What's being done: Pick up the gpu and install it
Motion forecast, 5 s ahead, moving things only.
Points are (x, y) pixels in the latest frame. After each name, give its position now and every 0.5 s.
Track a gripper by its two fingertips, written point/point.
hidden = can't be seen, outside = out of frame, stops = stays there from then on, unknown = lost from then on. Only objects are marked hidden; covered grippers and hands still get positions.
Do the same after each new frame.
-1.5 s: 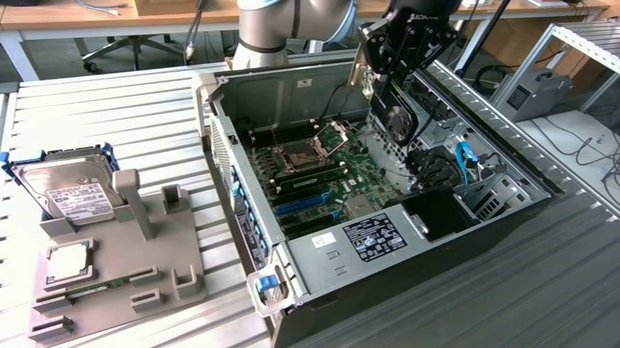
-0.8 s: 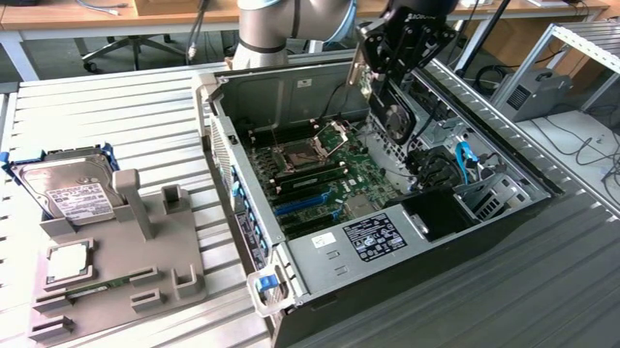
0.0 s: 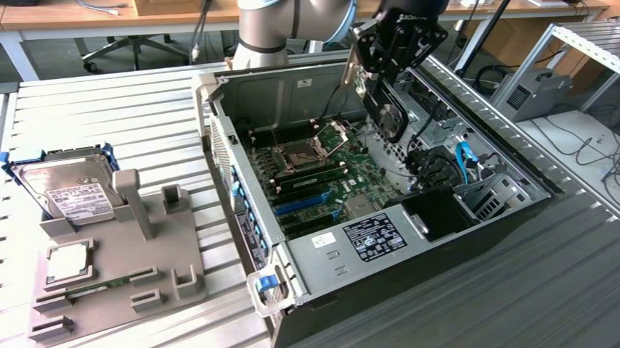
black graphics card with fan: (378, 102) (376, 102) (374, 102) (372, 103) (371, 103) (370, 104) (368, 104) (367, 104) stops
gripper: (384, 89)/(374, 90) (382, 90)/(372, 91) (380, 91)/(370, 92) (379, 93)/(369, 94) (378, 95)/(368, 96) (376, 95)/(367, 96) (375, 95)/(365, 96) (373, 95)/(364, 96) stops

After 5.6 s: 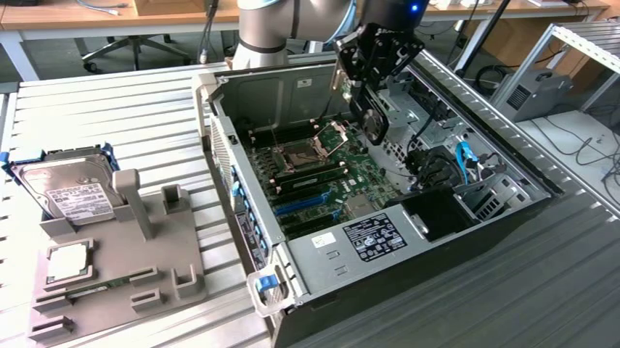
black graphics card with fan: (361, 102) (360, 102) (358, 102) (357, 101) (356, 100) (355, 100) (353, 99) (352, 99) stops
gripper: (368, 95)/(358, 96) (366, 95)/(357, 96) (365, 94)/(356, 96) (363, 94)/(354, 95) (362, 94)/(353, 95) (361, 94)/(352, 95) (360, 93)/(350, 95) (358, 93)/(349, 94) stops

